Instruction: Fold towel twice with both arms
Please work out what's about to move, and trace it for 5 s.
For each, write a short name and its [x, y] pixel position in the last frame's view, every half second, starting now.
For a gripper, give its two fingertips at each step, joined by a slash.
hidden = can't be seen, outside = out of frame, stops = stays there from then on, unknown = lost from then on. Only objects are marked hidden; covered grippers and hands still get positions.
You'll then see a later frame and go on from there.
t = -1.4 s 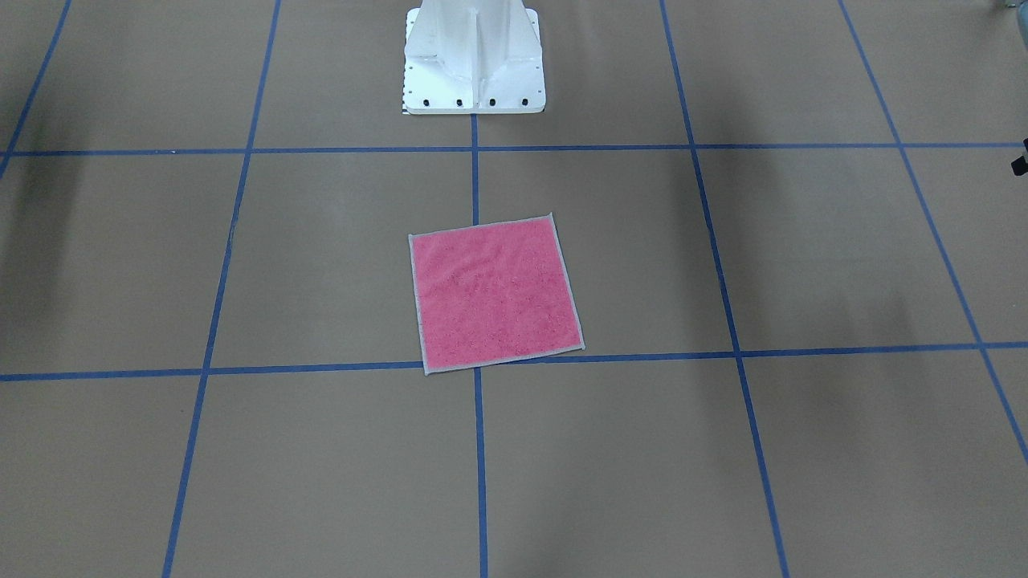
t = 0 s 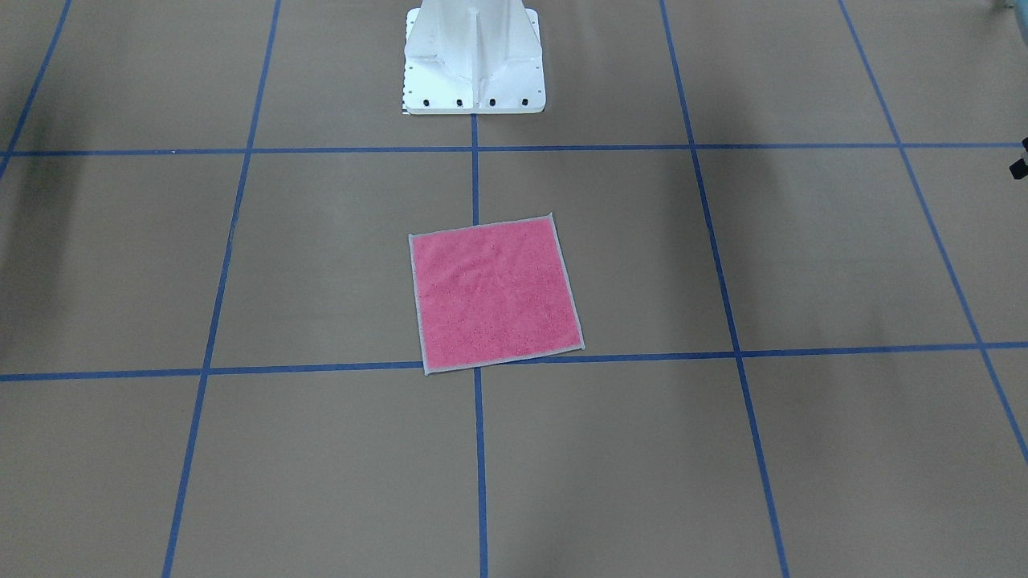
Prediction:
robot's left gripper: outside/[1013, 176] [1019, 176]/[973, 171] [934, 186]/[892, 183] [817, 210]/[776, 220] [709, 208]/[669, 222] [627, 194]/[589, 208] [605, 187]/[566, 200] stops
robot's right gripper: outside outside outside [4, 235]/outside [143, 256]/[92, 257] [260, 252]/[213, 246] [370, 239]/[325, 230] [425, 250]/[387, 233] [428, 255]/[395, 237] stops

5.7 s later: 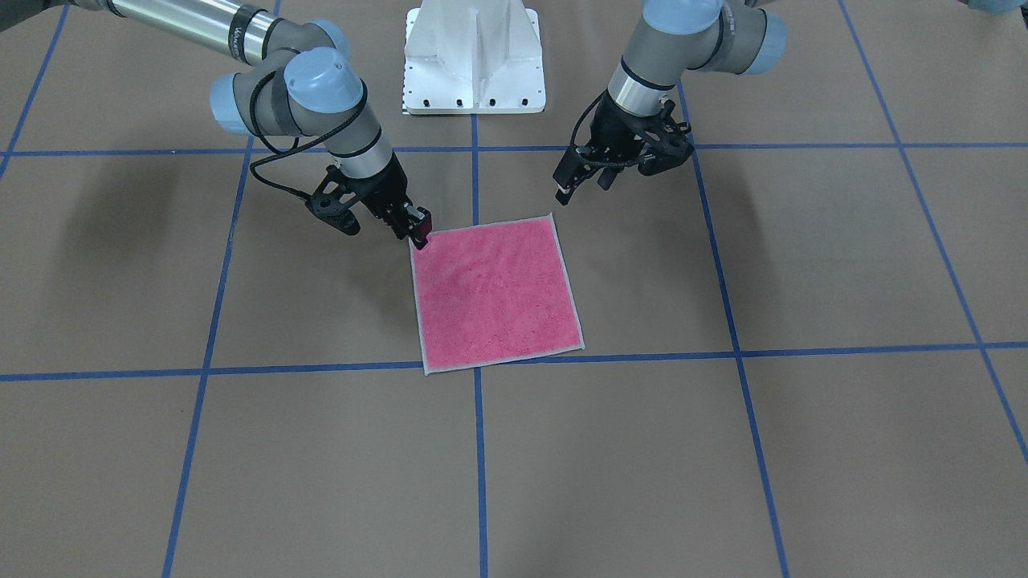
pink and grey towel: [495, 292] [494, 292] [494, 292] [491, 289] [482, 277] [472, 265] stops
robot's left gripper: [600, 189]/[561, 203] [599, 189]/[561, 202] [599, 188]/[561, 202] [595, 187]/[558, 202] [590, 188]/[553, 204] [581, 192]/[544, 207] [565, 202]/[528, 217] [559, 202]/[526, 215] [550, 201]/[526, 210] [544, 204]/[531, 209] [542, 205]/[536, 207]
robot's right gripper: [425, 247]/[403, 235] [421, 244]/[407, 237] [413, 240]/[412, 240] [409, 235]/[408, 235] [403, 213]/[403, 212] [410, 192]/[409, 192] stops

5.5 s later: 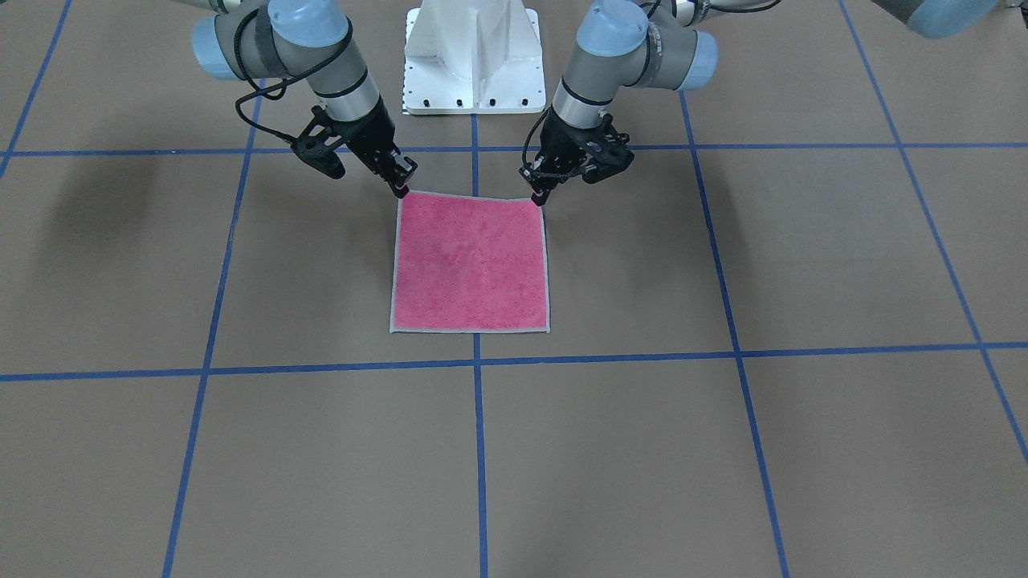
pink and grey towel: [471, 263] [467, 261] [464, 259] [463, 262] [464, 272] [464, 284] [465, 289] stops
robot's left gripper: [536, 203]/[536, 204] [534, 201]/[533, 201] [529, 195]/[529, 195] [526, 197]/[526, 197] [530, 229]/[530, 230] [536, 261]/[536, 261] [535, 285]/[535, 285] [541, 293]/[541, 294] stops
robot's right gripper: [404, 195]/[404, 194] [397, 194]/[397, 193] [394, 190]/[393, 190] [388, 202]/[387, 202] [398, 234]/[397, 234] [397, 262]/[397, 262] [402, 288]/[401, 287] [394, 299]/[393, 299] [391, 304]/[391, 304] stops

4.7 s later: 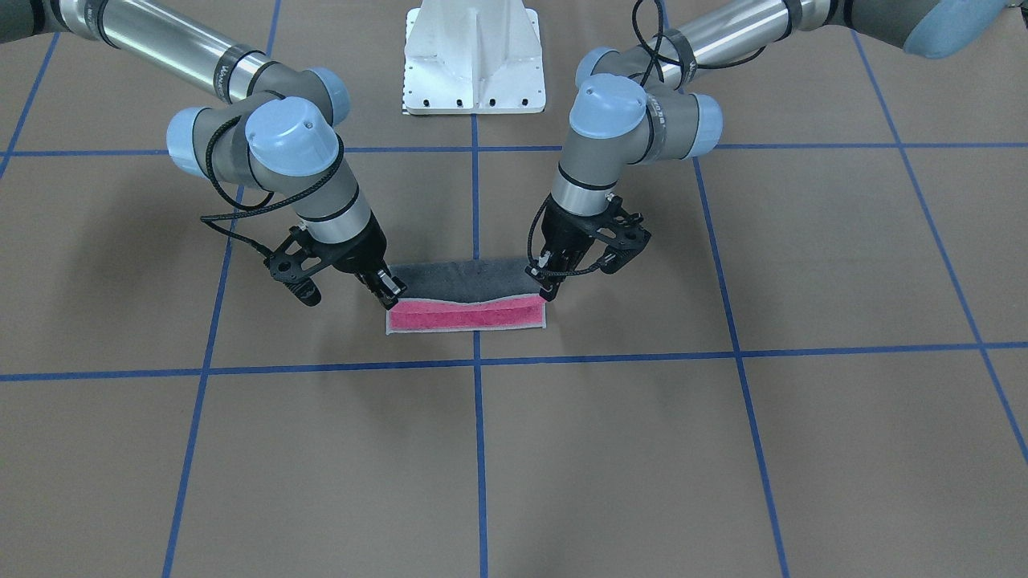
pink and grey towel: [466, 295] [466, 296] [467, 296] [467, 297] [467, 297] [467, 297] [467, 297] [462, 280] [456, 262] [459, 246] [461, 231]
robot's left gripper: [546, 299]/[546, 299] [549, 296]/[542, 302] [560, 281]/[526, 306] [558, 274]/[522, 299] [558, 273]/[522, 299] [557, 273]/[520, 298] [556, 273]/[520, 298] [554, 271]/[517, 296] [548, 258]/[510, 281] stops
robot's right gripper: [391, 305]/[391, 305] [400, 316]/[383, 301] [408, 321]/[373, 289] [406, 304]/[372, 271] [409, 288]/[383, 259] [406, 284]/[387, 262] [396, 274]/[395, 273] [393, 265]/[393, 265] [407, 212]/[406, 211] [432, 170]/[431, 170] [450, 151]/[449, 151]

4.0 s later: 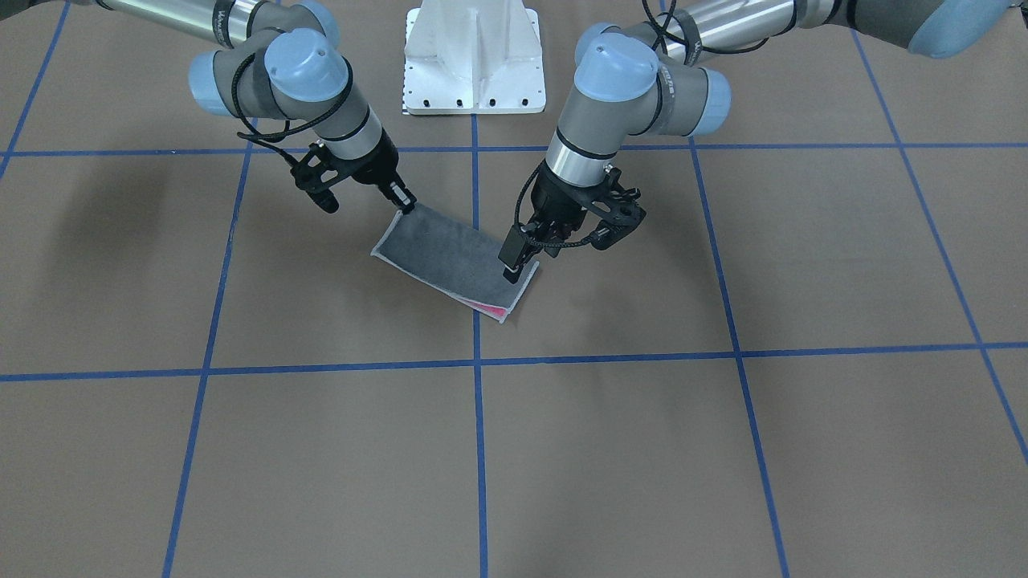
pink and grey towel: [456, 262] [459, 246] [461, 230] [464, 214] [464, 214] [464, 214] [464, 214] [464, 214] [464, 214] [467, 217] [470, 229]
robot's left gripper: [548, 258]/[510, 281] [546, 252]/[508, 275] [546, 252]/[508, 274] [546, 245]/[508, 267] [540, 236]/[504, 254] [534, 235]/[503, 244] [527, 237]/[507, 243] [526, 239]/[510, 244] [524, 242]/[514, 245] [518, 244]/[517, 244] [516, 262]/[516, 263]
robot's right gripper: [408, 210]/[407, 210] [432, 169]/[432, 169] [450, 151]/[449, 150] [453, 169]/[431, 146] [427, 215]/[396, 183] [416, 234]/[384, 201] [414, 237]/[382, 204] [412, 238]/[381, 205] [411, 239]/[380, 206] [407, 242]/[377, 208] [403, 246]/[373, 211]

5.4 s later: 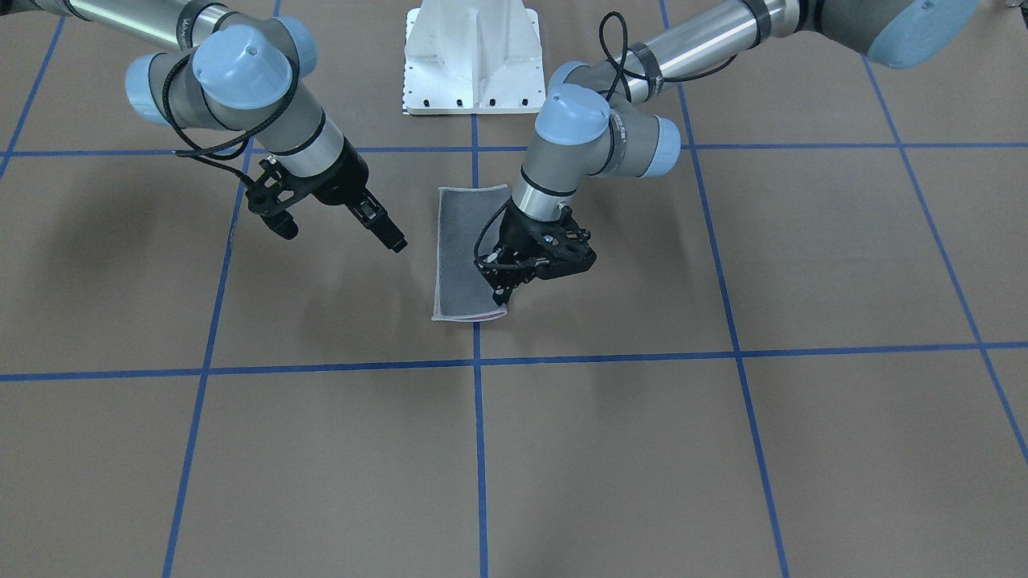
pink and grey towel: [474, 254] [474, 261] [475, 268] [475, 271] [475, 271] [475, 271] [475, 271] [475, 274] [474, 281] [473, 289] [472, 294]
robot's left gripper: [498, 302]/[498, 302] [514, 323]/[497, 327] [562, 273]/[518, 280] [543, 229]/[507, 238] [523, 210]/[495, 217] [515, 209]/[496, 213] [512, 207]/[496, 211] [502, 208]/[502, 208] [491, 204]/[491, 204] [485, 226]/[485, 226] [478, 269]/[477, 269]
robot's right gripper: [401, 248]/[371, 213] [391, 255]/[363, 219] [365, 269]/[336, 233] [348, 273]/[318, 239] [343, 273]/[313, 238] [343, 272]/[314, 237] [343, 272]/[313, 237] [344, 270]/[315, 235] [343, 269]/[314, 235] [341, 271]/[312, 236] [335, 270]/[305, 236]

